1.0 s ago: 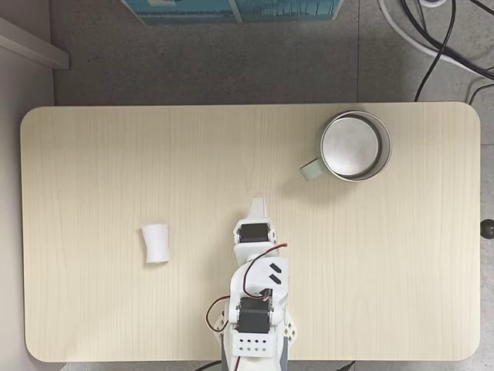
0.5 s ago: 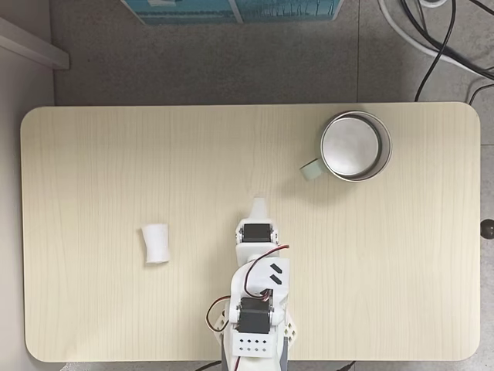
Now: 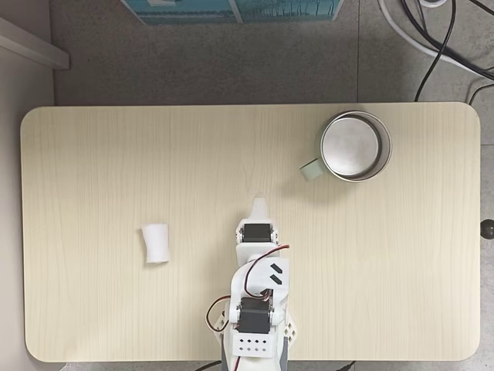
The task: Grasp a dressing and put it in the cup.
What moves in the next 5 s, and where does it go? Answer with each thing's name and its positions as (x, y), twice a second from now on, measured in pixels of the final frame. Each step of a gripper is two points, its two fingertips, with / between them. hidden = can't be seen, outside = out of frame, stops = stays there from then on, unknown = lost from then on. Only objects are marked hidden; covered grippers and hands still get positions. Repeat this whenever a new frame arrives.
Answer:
white gauze dressing roll: (156, 243) (156, 243) (156, 243) hidden hidden hidden (153, 244) (139, 246) (156, 227) (254, 181) (353, 154)
white robot gripper: (260, 197)/(260, 193) (241, 211)/(245, 209) (174, 237)/(197, 239) (171, 236)/(164, 244) (171, 234)/(143, 247) (168, 240)/(145, 248) (159, 243)/(145, 248) (145, 243)/(134, 248) (158, 224)/(155, 229) (251, 177)/(258, 185) (350, 145)/(352, 157)

